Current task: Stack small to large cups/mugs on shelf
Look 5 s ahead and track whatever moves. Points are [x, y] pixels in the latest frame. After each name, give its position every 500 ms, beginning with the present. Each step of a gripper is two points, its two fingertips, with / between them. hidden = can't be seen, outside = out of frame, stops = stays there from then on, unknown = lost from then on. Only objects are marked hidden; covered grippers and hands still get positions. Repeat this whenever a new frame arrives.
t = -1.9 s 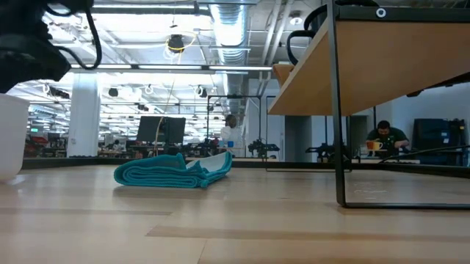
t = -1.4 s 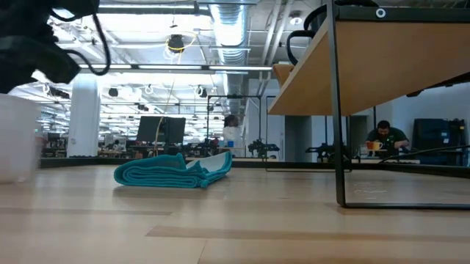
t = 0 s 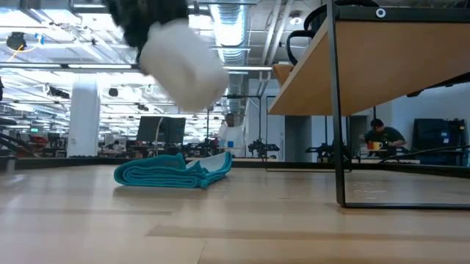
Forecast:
white mug: [184, 66] [206, 39] [248, 6] [235, 14] [197, 48] [167, 117] [179, 130] [171, 133] stops
robot's left gripper: [180, 79]/[180, 79] [207, 30]/[207, 30] [247, 4]/[247, 4] outside [217, 59]/[217, 59] [204, 113]/[204, 113] [211, 119]/[210, 119] [208, 114]/[201, 110] [205, 115]/[195, 111] [189, 87]/[183, 84] [174, 72]/[174, 71]

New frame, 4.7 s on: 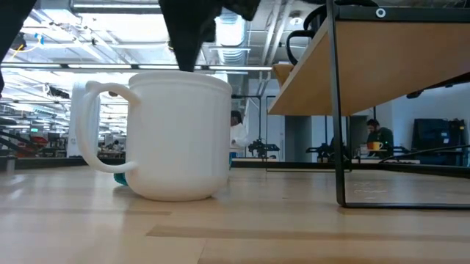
white mug: [170, 136] [170, 136] [170, 136] [170, 136] [170, 136] [178, 137] [185, 137] [191, 135] [198, 133] [211, 121] [244, 71]
robot's left gripper: [183, 78]/[181, 76] [165, 46]/[165, 44] [144, 37]/[150, 33] [153, 29]/[165, 23] [109, 52]/[126, 48] [134, 84]/[154, 78] [141, 91]/[160, 87] [138, 94]/[156, 90] [146, 114]/[150, 114] [174, 99]/[174, 99] [216, 0]/[216, 0]

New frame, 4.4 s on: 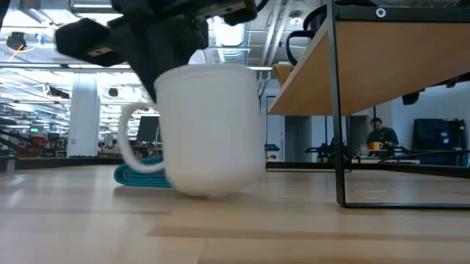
white mug: [204, 131] [237, 81] [270, 31] [290, 1] hidden [324, 3] [318, 10] [325, 6] [328, 4] stops
robot's left gripper: [166, 115]/[167, 115] [202, 15]/[202, 15] outside outside outside outside [283, 12]/[283, 12] [287, 8]/[287, 8] [293, 2]/[294, 0] stops
robot's right gripper: [364, 83]/[364, 83] [364, 82]/[364, 82] [362, 93]/[362, 93] [361, 95]/[361, 95] [362, 79]/[362, 79] [372, 54]/[372, 54] stops

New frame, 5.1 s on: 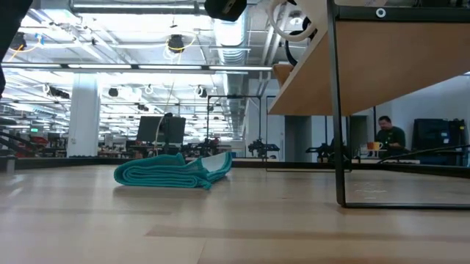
robot's left gripper: [296, 0]/outside [296, 0]/outside [294, 2]/[295, 1] [291, 7]/outside [295, 7]/outside [301, 2]/outside [300, 4]/outside outside outside outside outside

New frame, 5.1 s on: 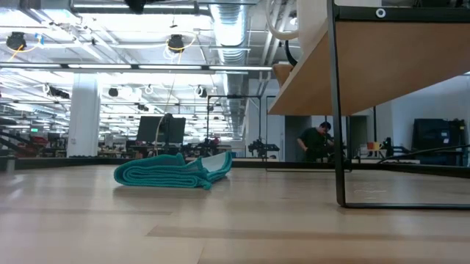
robot's left gripper: outside [191, 8]/outside [244, 17]/[242, 6] [267, 11]/outside [266, 15]/[266, 1] [266, 6]/outside [265, 14]/[265, 6] [265, 11]/[264, 3] [265, 8]/outside [265, 13]/outside [293, 20]/[295, 9]

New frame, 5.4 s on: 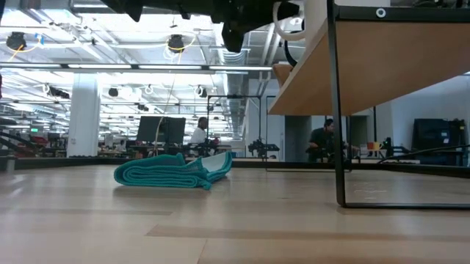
white mug: [339, 9] [340, 8] [340, 8] [340, 8] [366, 5] stops
robot's left gripper: [299, 7]/outside [300, 2]/outside [300, 1]/outside [300, 2]/outside [326, 13]/outside [328, 23]/[332, 11] [311, 4]/outside [276, 44]/[278, 37] [206, 35]/[208, 31] [168, 41]/[165, 36] [175, 58]/[173, 54]
robot's right gripper: [373, 56]/[374, 57] [374, 57]/[374, 58] [374, 57]/[374, 58] [374, 57]/[374, 58] [373, 58]/[374, 59] [373, 58]/[374, 59] [373, 58]/[374, 58] [374, 58]/[374, 58] [373, 57]/[374, 58] [370, 34]/[370, 35] [369, 41]/[369, 41]

